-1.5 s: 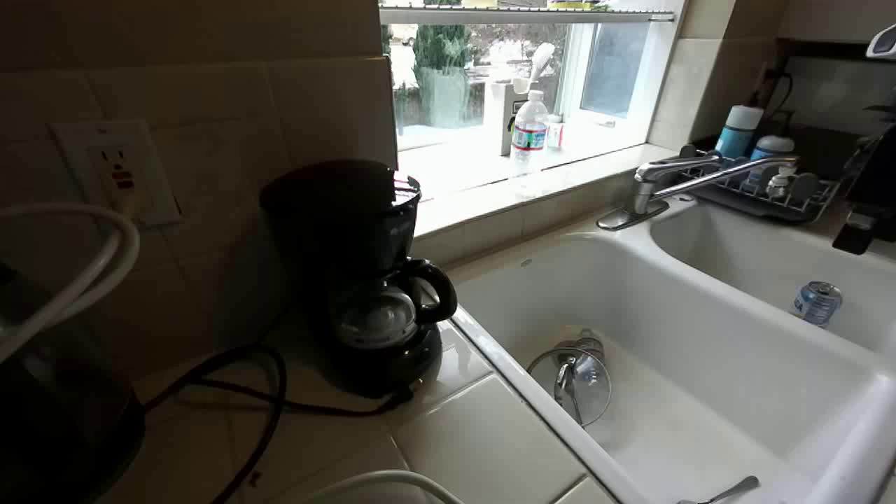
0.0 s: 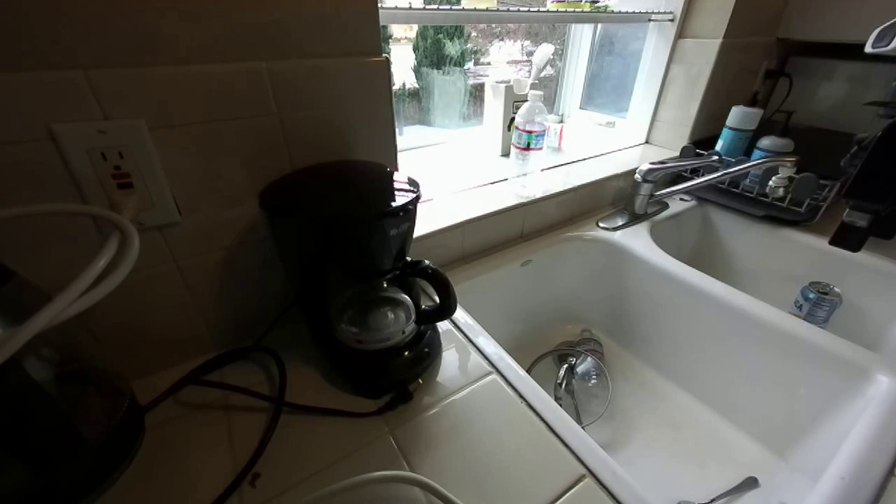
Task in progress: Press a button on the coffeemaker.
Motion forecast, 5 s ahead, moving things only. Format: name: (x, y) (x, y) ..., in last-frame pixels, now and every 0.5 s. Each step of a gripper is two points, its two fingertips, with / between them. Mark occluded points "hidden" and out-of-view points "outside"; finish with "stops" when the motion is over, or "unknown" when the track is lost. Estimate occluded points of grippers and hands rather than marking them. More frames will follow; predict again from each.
black two-finger robot gripper: (846, 244)/(895, 232) (753, 297)/(807, 272) (637, 301)/(696, 279) (604, 298)/(661, 275) (566, 324)/(608, 296) (511, 356)/(532, 339) (488, 360)/(493, 355) (480, 354)/(485, 349) (465, 356)/(469, 351) (448, 358)/(451, 353) (434, 358)/(437, 354)

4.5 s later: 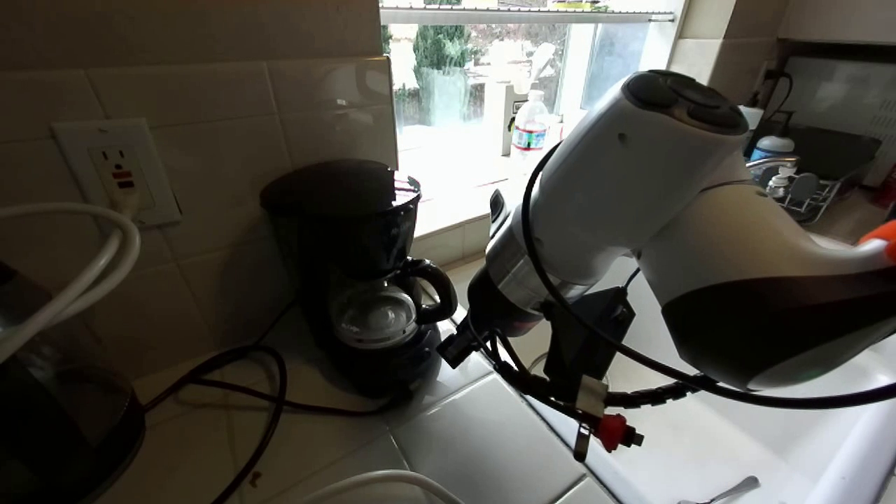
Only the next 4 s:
black two-finger robot gripper: (447, 358)/(449, 353) (433, 358)/(436, 354) (428, 358)/(431, 354) (428, 361)/(431, 356) (428, 362)/(431, 358) (434, 366)/(437, 360) (535, 368)/(534, 362) (679, 255)/(671, 242) (874, 104)/(843, 69)

